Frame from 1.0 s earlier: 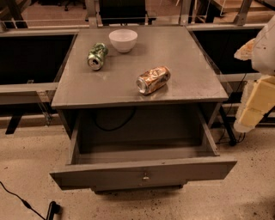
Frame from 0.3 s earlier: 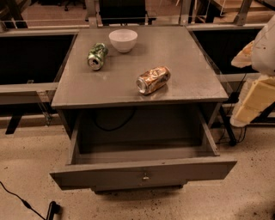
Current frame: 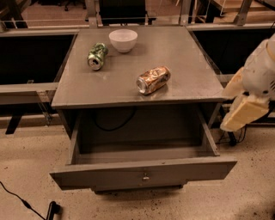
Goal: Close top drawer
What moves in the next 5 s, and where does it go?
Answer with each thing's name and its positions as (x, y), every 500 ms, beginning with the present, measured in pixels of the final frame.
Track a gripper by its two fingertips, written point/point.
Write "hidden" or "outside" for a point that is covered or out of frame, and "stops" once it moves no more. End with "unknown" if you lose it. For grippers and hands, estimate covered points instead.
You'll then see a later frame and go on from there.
grey drawer with metal knob: (142, 148) (142, 148) (142, 148) (142, 148) (142, 148) (142, 148) (142, 143) (141, 137) (141, 137) (141, 137) (140, 122)
white robot gripper with yellow fingers: (223, 95)/(223, 128) (208, 140)/(209, 151) (197, 167)/(198, 171) (190, 176)/(192, 180) (186, 181)/(188, 185) (186, 174)/(190, 192) (186, 162)/(196, 204) (186, 154)/(198, 205) (183, 160)/(186, 180) (180, 160)/(182, 167) (178, 131)/(188, 186)

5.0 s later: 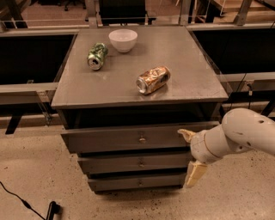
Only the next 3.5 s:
white robot gripper with yellow fingers: (178, 131)/(188, 186) (178, 133)/(186, 180) (177, 137)/(179, 161) (177, 133)/(183, 165) (177, 130)/(187, 169) (177, 129)/(187, 171) (178, 127)/(189, 176) (179, 126)/(192, 180)

